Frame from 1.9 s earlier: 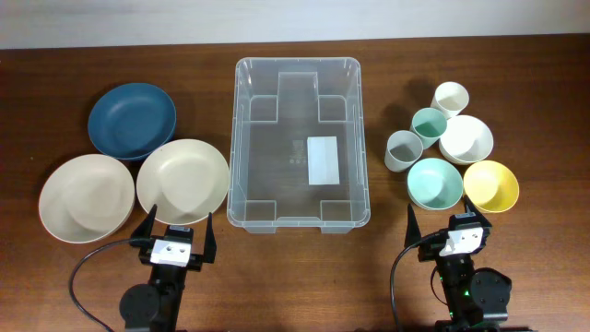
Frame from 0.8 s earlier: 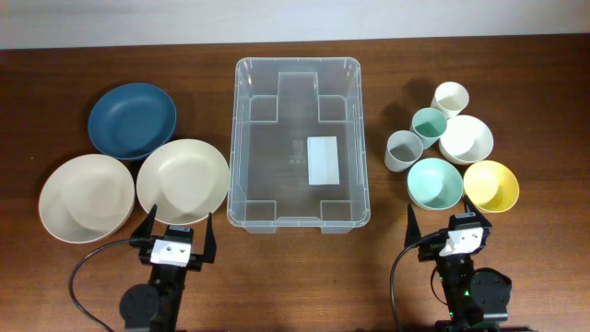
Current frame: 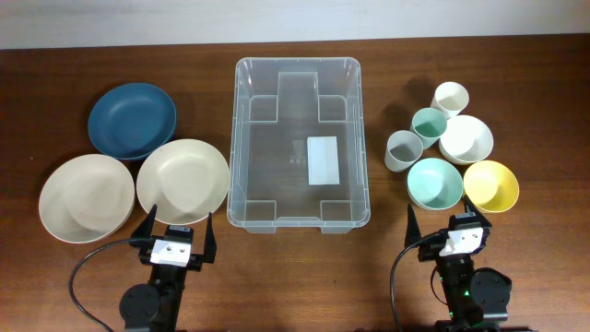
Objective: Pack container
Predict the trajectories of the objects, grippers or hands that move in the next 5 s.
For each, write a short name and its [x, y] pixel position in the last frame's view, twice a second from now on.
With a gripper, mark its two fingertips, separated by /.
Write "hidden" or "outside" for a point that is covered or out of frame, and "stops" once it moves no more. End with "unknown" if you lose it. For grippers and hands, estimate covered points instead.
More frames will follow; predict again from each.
robot's right gripper: [411, 205]/[460, 198] [411, 205]/[460, 198] [411, 205]/[460, 198] [411, 205]/[460, 198] [411, 205]/[460, 198] [411, 205]/[460, 198] [411, 205]/[460, 198] [411, 205]/[460, 198] [411, 204]/[461, 197] [414, 197]/[468, 185] [443, 146]/[507, 138]

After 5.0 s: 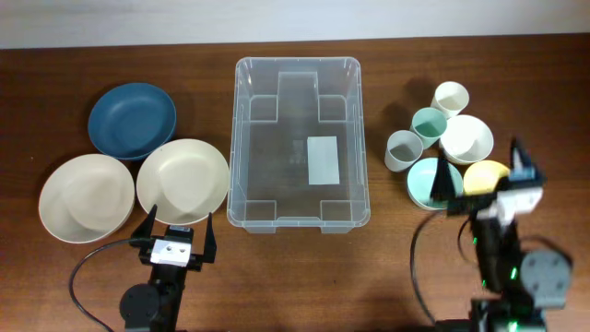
robot's right gripper: [443, 146]/[507, 138] [433, 101]/[493, 91] [440, 101]/[502, 93] [451, 102]/[511, 101] [428, 107]/[472, 120] [452, 159]/[497, 181] [470, 194]/[508, 224] [444, 199]/[478, 229] [438, 202]/[467, 229] [433, 197]/[456, 224] [435, 198]/[450, 216]

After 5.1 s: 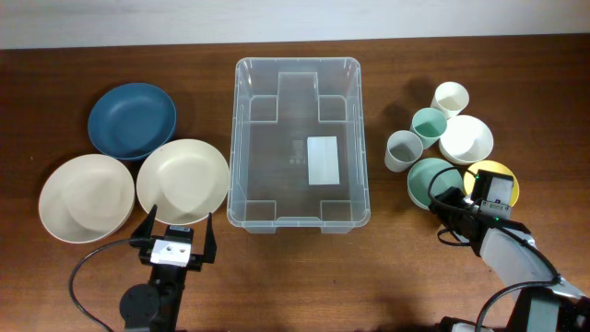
mint green bowl: [434, 184] [433, 189] [423, 174] [414, 158] [389, 147] [303, 154] [275, 168] [273, 179] [273, 186] [271, 190] [270, 193]
robot's right gripper: [435, 200]/[448, 215] [437, 205]/[442, 211] [438, 205]/[438, 205] [446, 190]/[446, 190] [405, 120]/[405, 120] [308, 131]/[308, 131] [290, 146]/[290, 146] [290, 159]/[290, 159] [289, 168]/[289, 168] [288, 174]/[288, 174] [287, 177]/[287, 177]

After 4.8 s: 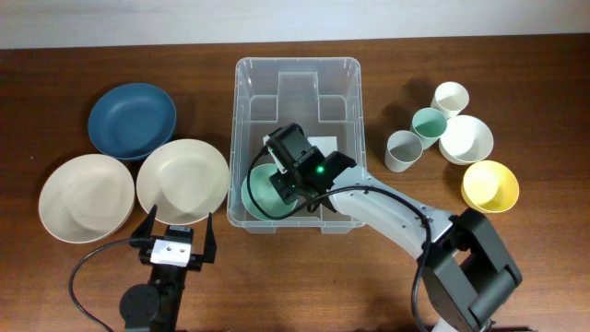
robot's right gripper: [287, 175]/[287, 175] [279, 185]/[291, 177] [278, 169]/[290, 161] [326, 148]/[326, 148] [368, 112]/[370, 112] [527, 136]/[557, 152] [516, 164]/[542, 184] [498, 186]/[523, 204] [496, 192]/[517, 208] [504, 196]/[520, 210] [506, 200]/[515, 207]

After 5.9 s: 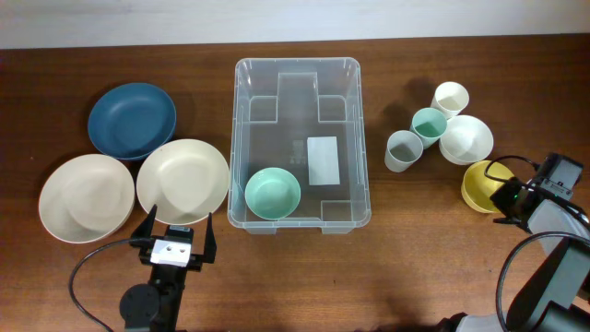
yellow bowl: [490, 186] [491, 187] [480, 171] [395, 157] [289, 155] [280, 164] [269, 182] [272, 193] stops
robot's right gripper: [506, 200]/[512, 205] [505, 206]/[505, 206] [524, 185]/[524, 185] [392, 126]/[392, 126] [300, 134]/[300, 134] [296, 147]/[296, 147] [285, 164]/[285, 164] [279, 176]/[295, 164] [320, 126]/[341, 119] [484, 104]/[509, 111] [505, 123]/[528, 135]

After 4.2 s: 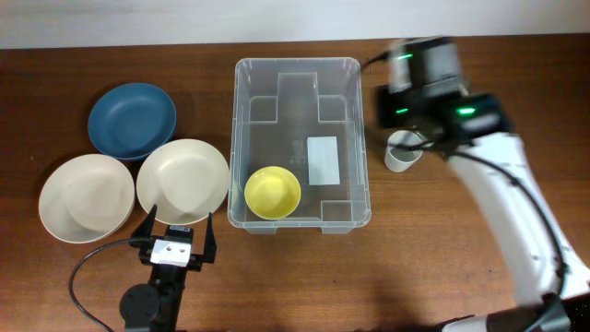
small white bowl: hidden [466, 140] [466, 140] [466, 140] [466, 140] [464, 142] [479, 128] [434, 135] [341, 163] [267, 186] [271, 191]
robot's right gripper: [387, 99]/[411, 97] [515, 110]/[539, 121] [497, 127]/[519, 139] [475, 142]/[494, 152] [475, 145]/[488, 153] [480, 151]/[480, 151] [496, 141]/[496, 141] [418, 104]/[418, 104] [294, 153]/[294, 153] [283, 168]/[283, 168] [280, 167]/[301, 154]

